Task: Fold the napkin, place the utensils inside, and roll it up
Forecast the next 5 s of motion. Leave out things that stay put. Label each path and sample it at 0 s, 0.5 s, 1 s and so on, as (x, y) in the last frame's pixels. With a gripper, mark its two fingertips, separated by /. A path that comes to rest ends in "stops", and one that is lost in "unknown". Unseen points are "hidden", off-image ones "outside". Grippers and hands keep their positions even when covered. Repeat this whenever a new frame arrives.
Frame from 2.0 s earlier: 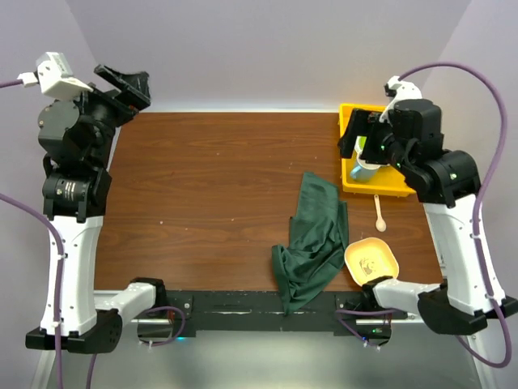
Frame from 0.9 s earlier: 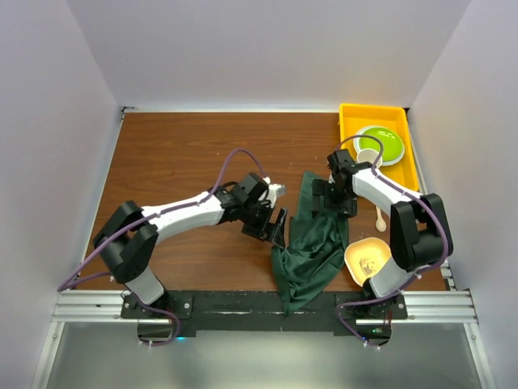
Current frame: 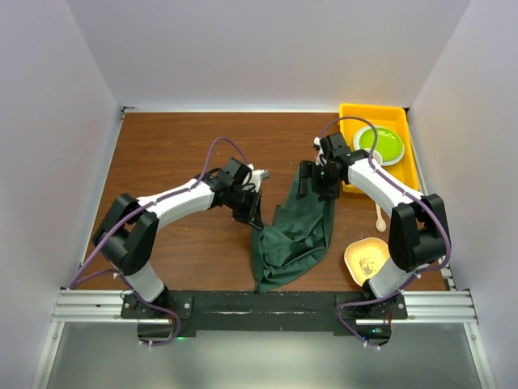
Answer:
dark green cloth napkin: (295, 233) (292, 234) (291, 233) (289, 231) (287, 230) (280, 209) (258, 133) (240, 152) (238, 169) (234, 169) (232, 171)
robot's left gripper: (262, 228)/(262, 228) (256, 236)/(262, 237) (254, 232)/(254, 232) (254, 227)/(254, 227) (254, 227)/(254, 227) (249, 220)/(249, 220) (213, 89)/(213, 89) (179, 193)/(197, 189) (177, 199)/(198, 192) (166, 172)/(182, 163) (165, 171)/(170, 168)
robot's right gripper: (298, 198)/(318, 200) (301, 218)/(320, 220) (307, 213)/(307, 213) (301, 209)/(321, 208) (311, 214)/(316, 214) (306, 199)/(306, 199) (285, 89)/(285, 89) (294, 209)/(306, 211) (280, 189)/(300, 193) (269, 206)/(287, 205) (272, 212)/(286, 210)

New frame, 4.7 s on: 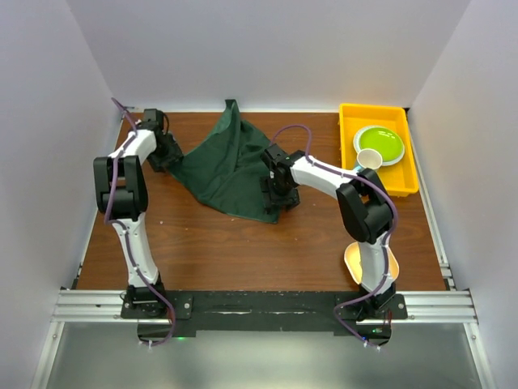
dark green cloth napkin: (232, 169) (231, 173) (232, 173) (223, 139) (221, 134) (240, 187) (252, 209) (247, 211) (238, 212) (232, 216) (225, 221)
robot's left gripper: (165, 170)/(179, 163) (164, 176)/(164, 176) (152, 193)/(152, 193) (139, 121)/(139, 121) (131, 73)/(131, 73) (142, 222)/(157, 207) (194, 195)/(203, 191) (214, 185)/(216, 184) (195, 188)/(198, 186) (195, 195)/(198, 193) (195, 194)/(199, 193)
robot's right gripper: (269, 212)/(287, 210) (277, 214)/(283, 212) (289, 227)/(289, 227) (292, 127)/(292, 127) (294, 117)/(294, 117) (297, 246)/(303, 246) (298, 196)/(319, 197) (296, 180)/(316, 181) (292, 176)/(310, 178) (268, 186)/(273, 186) (255, 185)/(273, 184)

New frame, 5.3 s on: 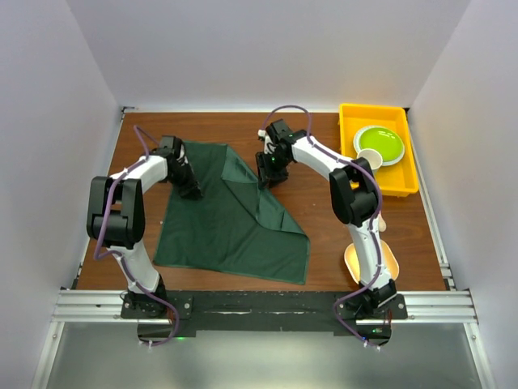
dark green cloth napkin: (225, 221) (225, 221) (225, 221) (227, 220) (233, 215) (239, 211) (240, 211) (240, 209) (241, 204) (247, 194) (247, 194)
robot's left gripper: (198, 197)/(201, 195) (198, 198)/(202, 197) (197, 199)/(203, 196) (197, 199)/(204, 195) (196, 199)/(204, 194) (195, 192)/(205, 187) (198, 166)/(206, 161) (193, 170)/(201, 165) (195, 163)/(202, 158) (195, 157)/(204, 151) (153, 150)/(170, 135)
robot's right gripper: (260, 187)/(270, 186) (258, 180)/(264, 179) (257, 182)/(261, 181) (256, 185)/(258, 184) (257, 174)/(257, 174) (294, 134)/(315, 135) (282, 161)/(291, 161) (292, 167)/(298, 167) (301, 156)/(306, 155) (293, 145)/(312, 143) (258, 157)/(283, 150)

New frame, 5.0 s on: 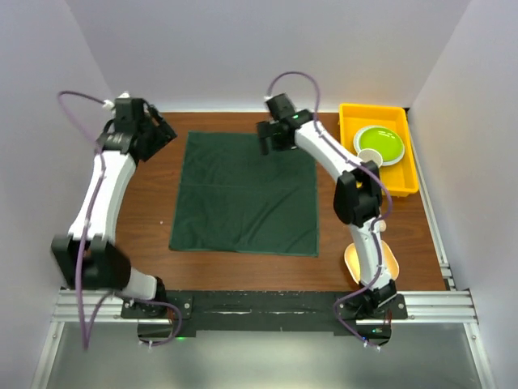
dark green cloth napkin: (247, 194) (247, 194) (247, 194) (247, 194) (245, 194) (258, 184) (266, 178) (273, 173) stops
robot's left gripper: (157, 149)/(174, 136) (111, 170)/(129, 152) (115, 172)/(133, 156) (110, 171)/(131, 156) (111, 172)/(132, 157) (122, 177)/(143, 162) (138, 165)/(156, 150) (145, 160)/(163, 146) (147, 160)/(164, 146) stops
robot's right gripper: (266, 154)/(291, 148) (180, 226)/(193, 212) (173, 257)/(182, 241) (167, 253)/(174, 242) (171, 243)/(172, 243) (225, 165)/(225, 165) (288, 138)/(288, 138) (298, 137)/(298, 137) (303, 139)/(303, 139) (304, 138)/(304, 138) (308, 132)/(308, 132)

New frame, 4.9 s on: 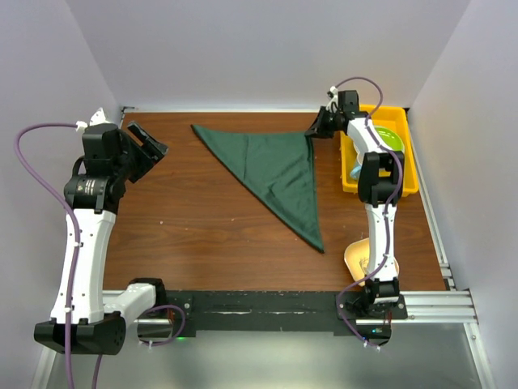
robot's left gripper: (149, 162)/(165, 147) (151, 162)/(167, 147) (171, 154)/(180, 147) (206, 131)/(206, 131) (213, 130)/(213, 130) (208, 135)/(208, 135) (202, 131)/(203, 131) (204, 127)/(205, 126) (196, 133)/(197, 133) stops
robot's right gripper: (307, 135)/(307, 135) (307, 132)/(309, 133) (311, 133)/(327, 139) (302, 188)/(315, 190) (308, 217)/(316, 218) (301, 230)/(308, 230) (293, 233)/(302, 233) (303, 226)/(312, 226) (302, 245)/(309, 246) (302, 240)/(310, 240) (308, 252)/(316, 252)

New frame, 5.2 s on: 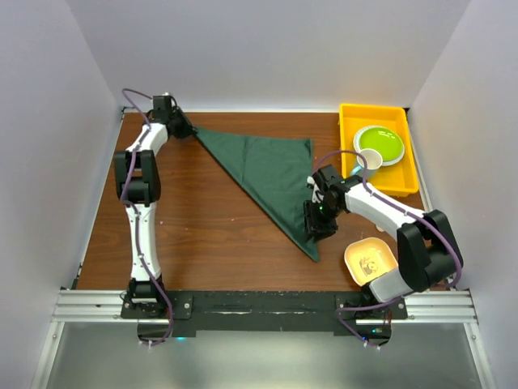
robot's left gripper: (194, 131)/(196, 130) (190, 127)/(191, 126) (180, 120)/(183, 117) (194, 122)/(194, 122) (189, 128)/(193, 125) (226, 133)/(228, 132) (234, 168)/(234, 168) (231, 175)/(231, 175) (244, 173)/(244, 173) (244, 176)/(255, 175) (240, 192)/(250, 193)
robot's right gripper: (305, 241)/(314, 241) (300, 226)/(309, 227) (297, 224)/(307, 225) (295, 228)/(304, 229) (297, 228)/(307, 229) (275, 176)/(287, 177) (248, 199)/(254, 199) (249, 195)/(257, 195) (294, 140)/(304, 143) (320, 158)/(346, 161) (350, 194)/(378, 190)

